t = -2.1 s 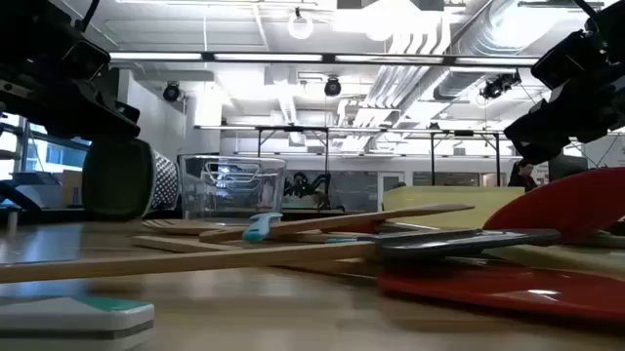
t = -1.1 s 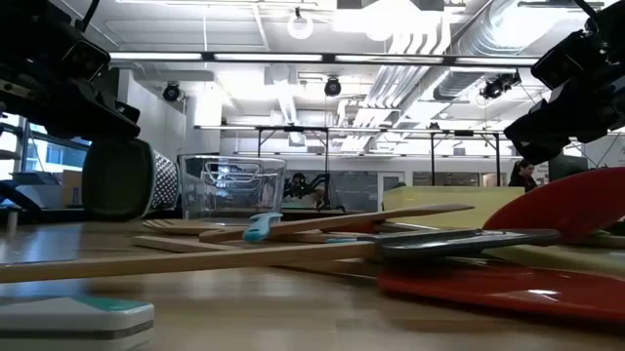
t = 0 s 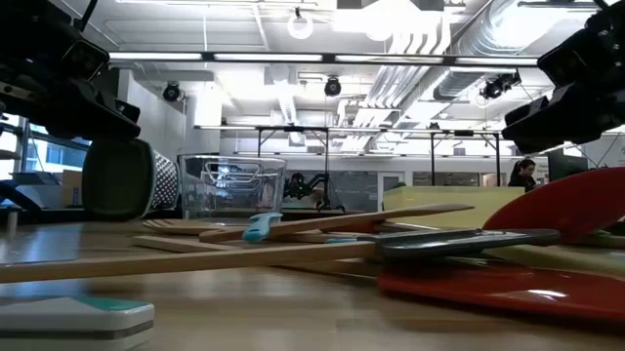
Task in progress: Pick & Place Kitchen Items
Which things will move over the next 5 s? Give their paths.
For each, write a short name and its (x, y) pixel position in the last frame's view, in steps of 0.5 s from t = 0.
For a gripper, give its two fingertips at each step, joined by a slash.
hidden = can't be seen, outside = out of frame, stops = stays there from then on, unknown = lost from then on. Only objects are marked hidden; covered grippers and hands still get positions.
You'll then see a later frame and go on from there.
light blue utensil: (262, 226) (262, 226) (262, 226) (262, 226) (262, 226) (262, 226) (262, 226) (262, 226) (262, 226) (262, 220) (262, 209)
robot's left gripper: (130, 140)/(130, 140) (131, 135)/(131, 135) (156, 107)/(156, 107) outside outside outside outside outside (166, 12)/outside (170, 15)/outside (168, 19)/outside
robot's right gripper: (503, 136)/(503, 136) (502, 89)/(502, 89) (497, 53)/(497, 53) outside outside (391, 50)/(393, 48) (405, 140)/(398, 135) (391, 161)/(387, 161) (396, 204)/(386, 198) (398, 222)/(387, 214) (407, 225)/(398, 219)

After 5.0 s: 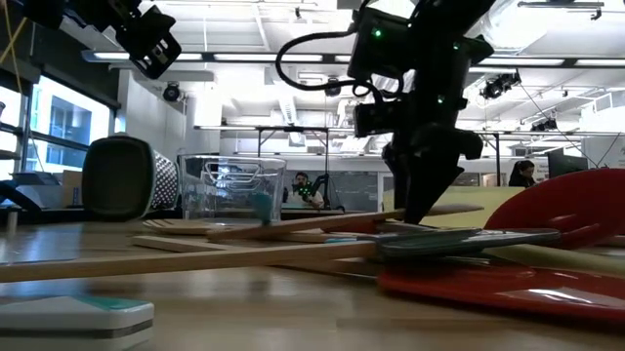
wooden spoon: (350, 219) (362, 212) (373, 210) (347, 172) (325, 99) (392, 4) (454, 19) (451, 99) (446, 154) (452, 177) (457, 184)
light blue utensil: (262, 209) (276, 188) (298, 213) (332, 213) stops
robot's left gripper: (168, 19)/outside (168, 19)/outside (168, 18)/outside (168, 18)/outside (171, 23)/outside (165, 35)/outside (168, 35)/outside (168, 37)/outside (169, 40)/outside (175, 42)/(143, 3) (175, 42)/(144, 3)
robot's right gripper: (407, 225)/(398, 219) (407, 224)/(402, 221) (405, 221)/(404, 221) (407, 213)/(406, 213) (342, 105)/(341, 106) outside (438, 7)/(439, 7) (451, 104)/(453, 104) (455, 163)/(457, 163) (457, 181)/(458, 181) (459, 187)/(460, 187)

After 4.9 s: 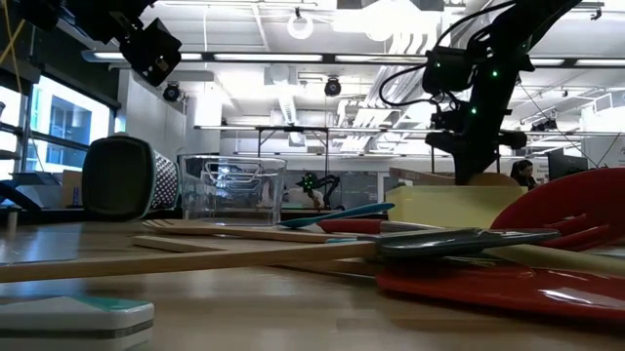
robot's left gripper: (175, 42)/(143, 4) (176, 41)/(144, 3) (176, 41)/(144, 3) (176, 41)/(144, 3) (173, 46)/(141, 9) (179, 51)/(150, 16) (181, 52)/(153, 18) (181, 52)/(152, 18) (181, 51)/(152, 18) (184, 54)/(156, 21) (184, 54)/(156, 21)
robot's right gripper: (460, 187)/(461, 187) (455, 189)/(457, 189) (441, 204)/(454, 203) (427, 175)/(445, 177) (435, 6)/(425, 47) (467, 53)/(446, 87) (563, 184)/(520, 192) (568, 202)/(530, 203) (584, 217)/(543, 214) (607, 260)/(559, 249) (572, 256)/(562, 254)

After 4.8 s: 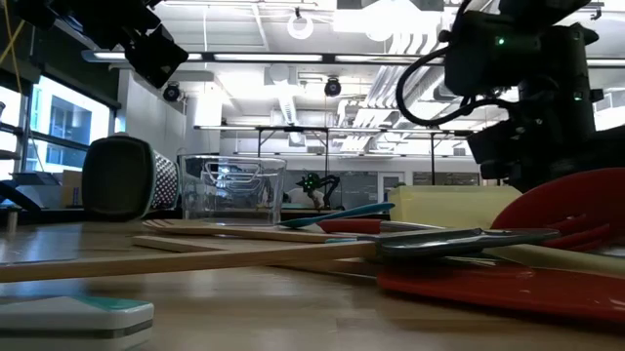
light blue utensil: (336, 215) (336, 215) (336, 223) (336, 229) stops
green spatula: hidden hidden hidden (483, 164) (397, 69) (319, 7) (295, 3) (283, 5) (280, 6) stops
robot's left gripper: (184, 54)/(156, 21) (184, 54)/(156, 21) (184, 54)/(156, 22) (183, 55)/(156, 24) (181, 58)/(153, 26) (188, 38)/(156, 6) outside outside outside outside outside
robot's right gripper: (590, 260)/(560, 254) (570, 255)/(567, 254) (559, 241)/(556, 240) (503, 178)/(501, 178) (398, 74)/(397, 74) outside outside outside outside outside outside

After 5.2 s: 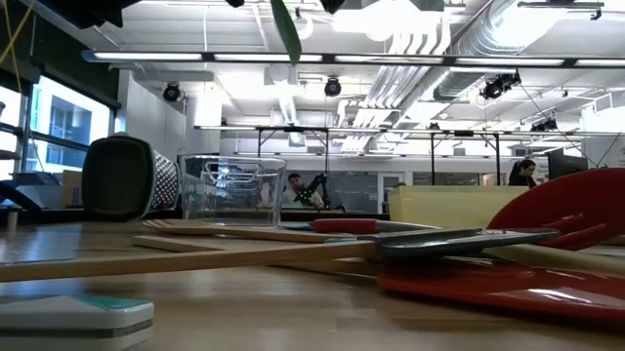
green spatula: (278, 8) (265, 18) (230, 9) (232, 37) (234, 99) (232, 131) (228, 154) (225, 173) (225, 206) (232, 219) (232, 219)
robot's left gripper: outside outside outside (257, 5)/(258, 4) (263, 90)/(263, 89) (259, 127)/(260, 126) (257, 140)/(257, 139) (254, 157)/(255, 155) (247, 170)/(253, 166) (254, 117)/(258, 109) (228, 96)/(229, 84)
robot's right gripper: outside outside/(276, 6) (306, 34)/(313, 42) (310, 50)/(317, 57) (320, 75)/(326, 79) (326, 89)/(331, 92) (325, 88)/(330, 91) (324, 89)/(330, 92) (325, 89)/(330, 92) (332, 94)/(336, 100) (408, 90)/(397, 108)

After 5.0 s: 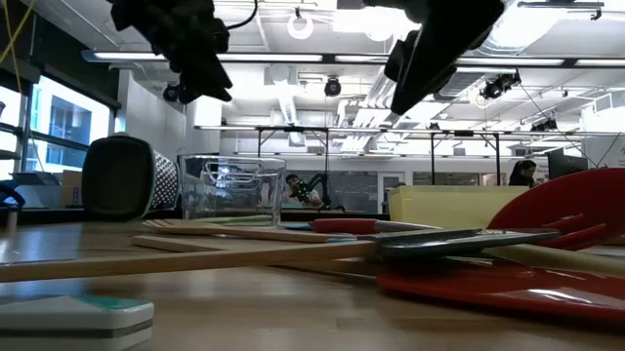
red slotted spoon: (498, 218) (498, 218) (498, 218) (497, 217) (490, 212) (479, 202) (466, 137) (449, 101) (433, 76) (433, 88) (446, 125)
robot's left gripper: (228, 96)/(229, 84) (212, 89)/(208, 74) (213, 94)/(209, 82) (213, 94)/(210, 82) (213, 94)/(209, 82) (214, 96)/(210, 84) (210, 98)/(207, 87) (204, 101)/(201, 90) (204, 102)/(200, 91) (190, 131)/(186, 121) (189, 132)/(185, 122)
robot's right gripper: (408, 90)/(397, 108) (486, 75)/(470, 104) (580, 166)/(557, 178) (585, 204)/(562, 206) outside/(622, 252) (577, 233)/(574, 232) (544, 171)/(542, 171) (509, 92)/(509, 91) (450, 75)/(452, 75) (449, 103)/(450, 102) (450, 132)/(451, 132)

